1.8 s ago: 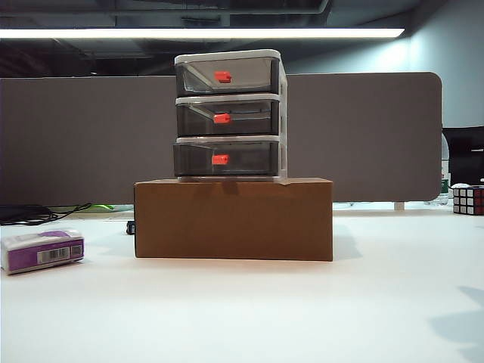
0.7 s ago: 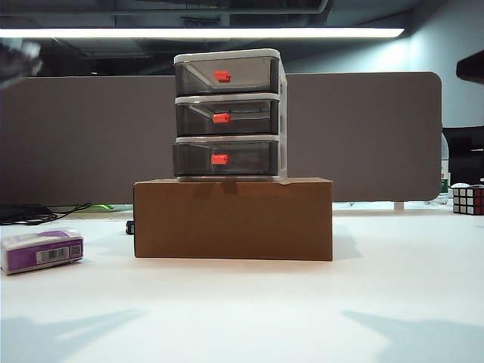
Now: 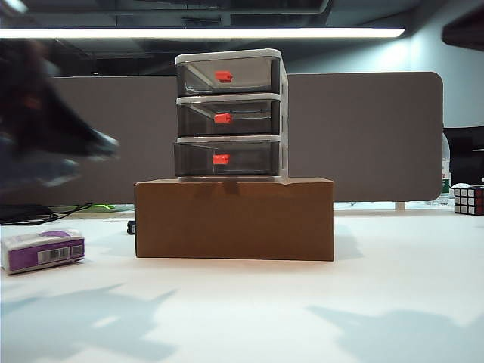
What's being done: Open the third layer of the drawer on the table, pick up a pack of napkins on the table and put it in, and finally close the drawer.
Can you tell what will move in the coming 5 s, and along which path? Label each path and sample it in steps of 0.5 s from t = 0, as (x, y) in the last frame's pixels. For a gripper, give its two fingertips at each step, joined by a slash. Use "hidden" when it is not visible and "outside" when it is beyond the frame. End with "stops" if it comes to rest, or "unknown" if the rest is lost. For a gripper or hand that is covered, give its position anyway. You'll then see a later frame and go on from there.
robot's left gripper: (84, 168)/(120, 152) (174, 163)/(205, 147) (188, 150)/(223, 147) (199, 152)/(233, 149) (207, 159)/(239, 157) (212, 162)/(238, 161) (209, 160)/(231, 159) (216, 160)/(224, 159) (220, 160)/(221, 159) (226, 159)/(227, 159) (223, 162)/(224, 162)
robot's right gripper: (445, 42)/(445, 42) (388, 44)/(388, 44) (359, 104)/(359, 104) (326, 83)/(326, 83) (320, 85)/(320, 85) (320, 86)/(320, 86) (320, 87)/(320, 87) (320, 87)/(320, 87) (307, 66)/(307, 66) (274, 75)/(274, 75) (250, 75)/(250, 75)

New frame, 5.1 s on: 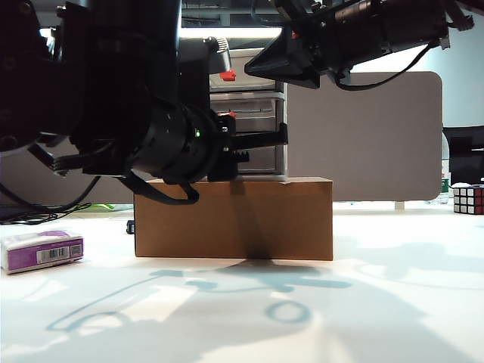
third translucent drawer with red handle: (231, 157) (232, 157) (232, 157) (232, 157) (232, 157) (232, 157) (236, 157) (245, 157) (253, 157) stops
white three-tier drawer cabinet: (234, 115) (234, 115) (234, 115) (234, 115) (234, 115) (234, 115) (236, 115) (241, 115) (247, 116) stops
robot's left gripper: (223, 163)/(224, 163) (220, 167)/(222, 167) (208, 165)/(211, 165) (206, 161)/(227, 160) (217, 162)/(237, 161) (220, 159)/(225, 159) (227, 162)/(229, 162) (245, 162)/(247, 161) (259, 167)/(261, 167) (139, 31)/(157, 26) (10, 133)/(41, 130)
robot's right gripper: (249, 75)/(249, 75) (249, 76)/(249, 76) (250, 82)/(250, 82) (250, 85)/(250, 85) (250, 86)/(250, 86) (250, 89)/(250, 89) (250, 92)/(250, 92) (250, 98)/(250, 98) (251, 98)/(251, 98) (246, 112)/(246, 112) (245, 81)/(245, 81)

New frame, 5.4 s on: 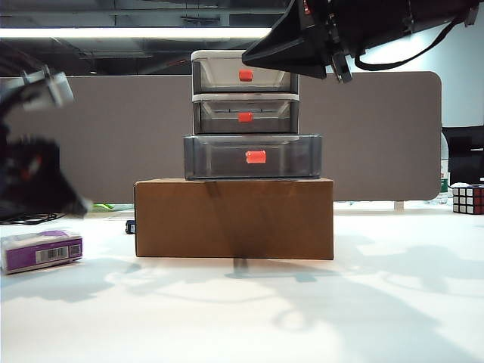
purple and white napkin pack: (42, 251) (42, 251) (42, 251) (45, 250) (69, 197) (138, 77) (243, 84) (258, 127) (257, 147) (260, 158) (260, 158)
robot's left gripper: (42, 208)/(80, 219) (44, 216)/(74, 244) (34, 224)/(63, 244) (37, 251)/(61, 266) (62, 201)/(74, 206) (143, 63)/(153, 62) (259, 96)/(270, 94) (256, 140)/(268, 143) (251, 140)/(272, 145) (234, 32)/(253, 21) (220, 112)/(220, 111)
robot's right gripper: (244, 66)/(244, 66) (246, 82)/(246, 82) (246, 82)/(246, 82) (246, 82)/(246, 82) (247, 70)/(247, 70) (258, 22)/(258, 22) outside outside outside outside (250, 15)/(250, 15)

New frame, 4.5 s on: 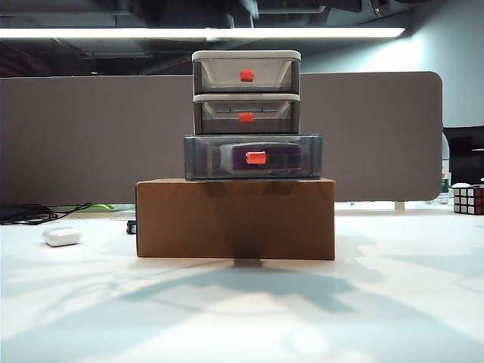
robot's left gripper: (233, 23)/(251, 11) (220, 117)/(221, 116) (237, 153)/(237, 153) (236, 164)/(237, 164) (237, 154)/(237, 154) (240, 151)/(240, 151) (229, 153)/(230, 153) (232, 105)/(232, 105) outside outside/(0, 52) (16, 101)/(16, 101)
robot's right gripper: outside (248, 18)/(248, 18) (239, 17)/(239, 17) (257, 60)/(257, 60) (259, 68)/(259, 68) (261, 68)/(261, 68) (262, 69)/(262, 69) (270, 56)/(270, 56) outside outside (474, 51)/(474, 51)

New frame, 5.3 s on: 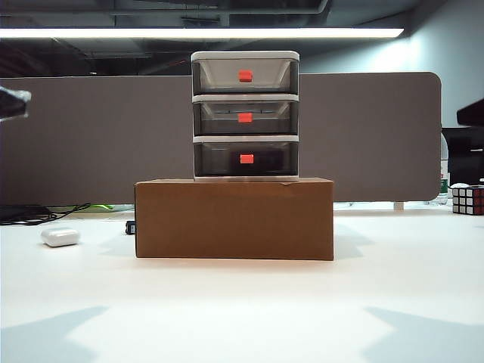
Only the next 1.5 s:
robot's left gripper: (18, 107)/(18, 107) outside outside outside
robot's right gripper: (465, 123)/(465, 123) outside outside outside

